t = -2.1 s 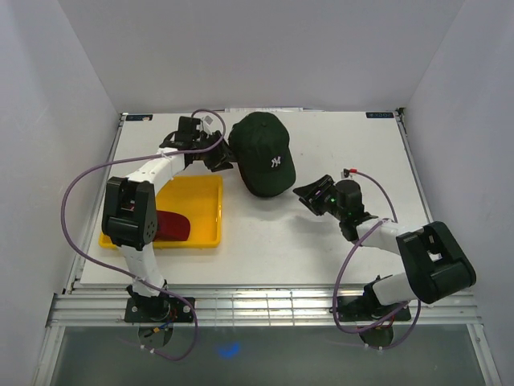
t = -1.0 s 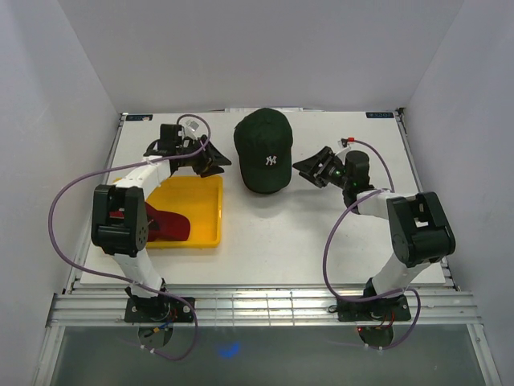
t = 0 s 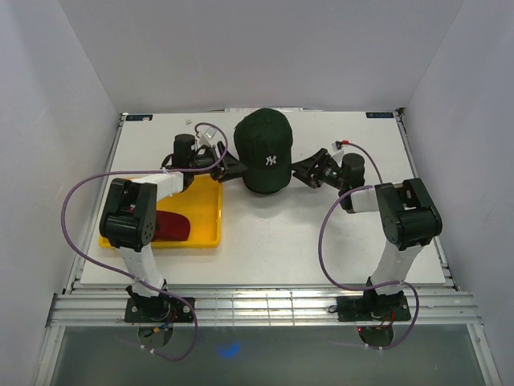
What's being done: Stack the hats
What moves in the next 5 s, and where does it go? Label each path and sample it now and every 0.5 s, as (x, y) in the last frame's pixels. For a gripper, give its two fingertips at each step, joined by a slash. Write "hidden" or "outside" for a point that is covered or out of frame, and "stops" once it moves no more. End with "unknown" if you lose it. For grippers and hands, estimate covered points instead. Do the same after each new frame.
red LA cap: (145, 220) (145, 220) (145, 220) (145, 220) (145, 220) (142, 221) (141, 222) (141, 222) (140, 222) (138, 222) (135, 220)
robot's left gripper: (243, 175)/(247, 169) (246, 176)/(248, 173) (245, 174)/(246, 173) (240, 171)/(241, 170) (242, 183)/(242, 183) (224, 176)/(232, 170) (229, 160)/(236, 153) (200, 146)/(210, 140) (134, 155)/(148, 144) (130, 155)/(144, 143) (129, 131)/(143, 119)
robot's right gripper: (289, 166)/(293, 173) (286, 169)/(288, 174) (287, 173)/(288, 175) (282, 177)/(283, 178) (276, 190)/(276, 190) (283, 184)/(284, 186) (283, 165)/(286, 167) (258, 157)/(264, 158) (192, 218)/(201, 207) (165, 240)/(172, 221) (162, 243)/(168, 227)

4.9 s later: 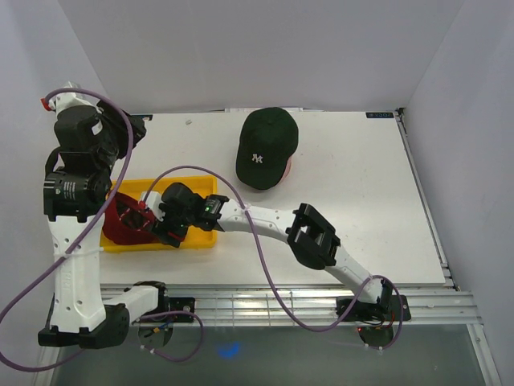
red LA cap: (135, 220) (132, 214) (155, 139) (240, 78) (264, 90) (271, 105) (269, 116) (268, 119) (264, 114) (260, 110) (259, 106)
robot's left gripper: (127, 133)/(141, 120) (134, 127)/(148, 114) (137, 99)/(151, 87) (147, 86)/(160, 74) (166, 99)/(178, 88) (174, 110)/(186, 99) (187, 133)/(198, 124) (206, 160)/(214, 152) (209, 162)/(218, 155) stops
robot's right gripper: (163, 243)/(169, 225) (161, 229)/(161, 229) (174, 168)/(174, 168) (240, 109)/(240, 109) (270, 103)/(270, 103) (273, 128)/(273, 128) (271, 138)/(271, 138) (273, 142)/(273, 142) (270, 132)/(270, 132) (267, 127)/(267, 127) (263, 117)/(263, 117)

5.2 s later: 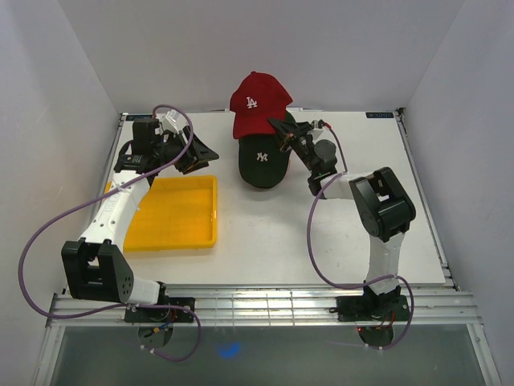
red LA cap: (259, 105) (264, 97) (265, 101) (267, 117) (267, 134) (271, 141) (276, 146) (277, 149) stops
robot's right gripper: (268, 119)/(268, 119) (273, 112)/(273, 112) (276, 119)/(276, 119) (278, 133)/(278, 133) (276, 155)/(276, 155) (282, 166)/(282, 166) (285, 173)/(285, 173) (285, 176)/(285, 176) (287, 179)/(284, 185) stops

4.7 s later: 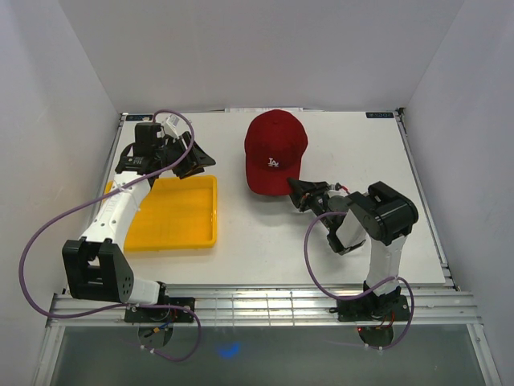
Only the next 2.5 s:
robot's right gripper: (287, 180)/(285, 185) (287, 180)/(285, 185) (283, 188)/(282, 195) (285, 192)/(285, 199) (295, 182)/(300, 191) (323, 165)/(343, 171)

